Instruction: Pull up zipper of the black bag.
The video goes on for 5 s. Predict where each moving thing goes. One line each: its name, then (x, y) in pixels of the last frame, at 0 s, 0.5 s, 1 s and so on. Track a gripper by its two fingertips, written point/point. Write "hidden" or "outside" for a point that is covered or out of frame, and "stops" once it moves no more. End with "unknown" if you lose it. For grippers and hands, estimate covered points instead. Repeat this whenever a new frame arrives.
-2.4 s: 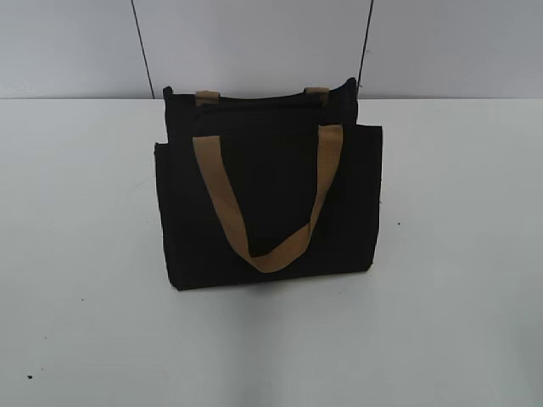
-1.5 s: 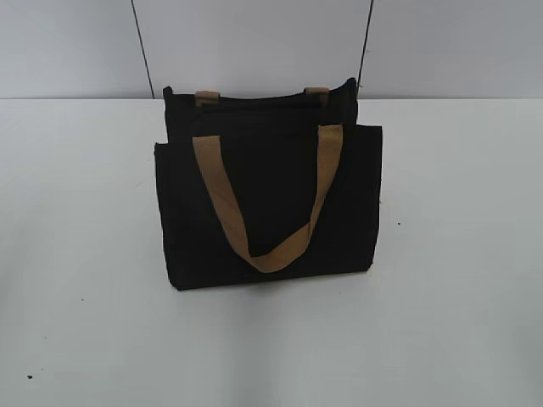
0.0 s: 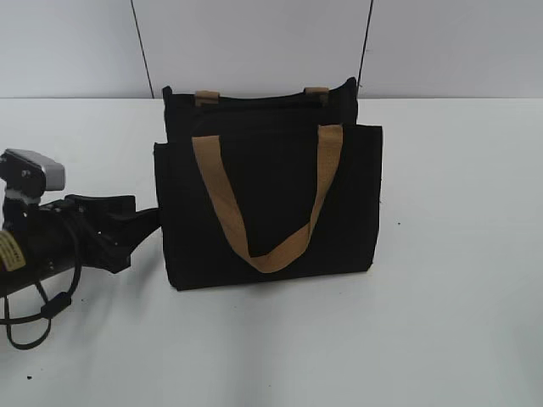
robot's left gripper: (132, 203)/(156, 215) (163, 199)/(183, 213) (180, 195)/(196, 209) (187, 199)/(193, 204) (177, 182)/(178, 183) (119, 100)/(121, 101) (111, 77)/(113, 78) (120, 77)/(123, 79) (128, 79)/(130, 81) stops
robot's right gripper: outside outside outside outside outside outside outside outside (391, 142)/(426, 112) (239, 153)/(272, 125) (170, 134)/(193, 115)

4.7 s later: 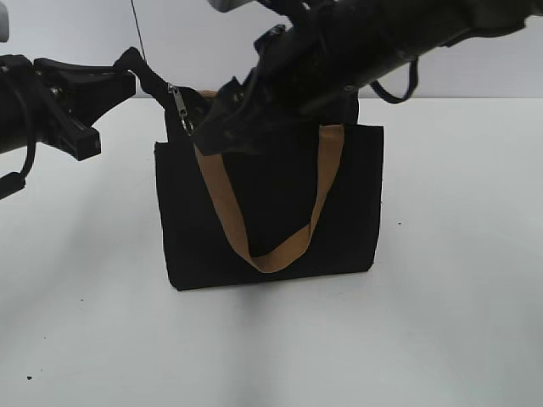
black tote bag with tan handles: (268, 187) (268, 187) (268, 187) (268, 187) (268, 187) (268, 187) (273, 184) (283, 182) (280, 184) (271, 186) (271, 186)
robot's left gripper: (128, 79)/(130, 81) (127, 80)/(129, 81) (127, 80)/(129, 81) (127, 80)/(129, 82) (123, 92)/(125, 94) (114, 113)/(116, 114) (112, 119)/(114, 121) (122, 117)/(124, 119) (77, 118)/(79, 119) (66, 121)/(68, 122) (52, 121)/(68, 126)
robot's right gripper: (203, 144)/(234, 116) (171, 123)/(192, 108) (172, 124)/(193, 113) (182, 128)/(187, 125) (192, 124)/(192, 123) (217, 106)/(217, 106) (260, 97)/(260, 97) (301, 106)/(301, 106) (325, 100)/(325, 100) (358, 107)/(358, 107) (350, 105)/(360, 99)

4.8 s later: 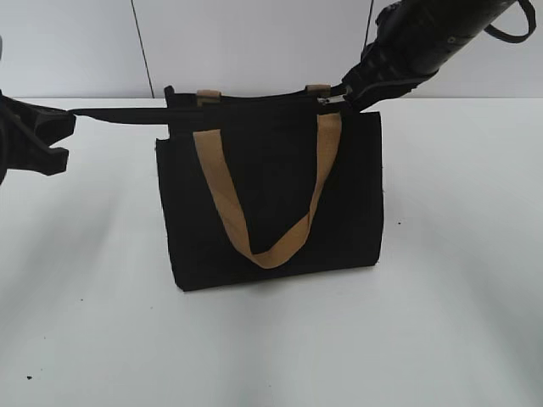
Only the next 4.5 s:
robot's left gripper: (66, 120)/(68, 121) outside/(49, 154) outside outside stops
robot's right gripper: (359, 107)/(360, 107) (342, 91)/(391, 77) (393, 141)/(446, 128) outside outside stops

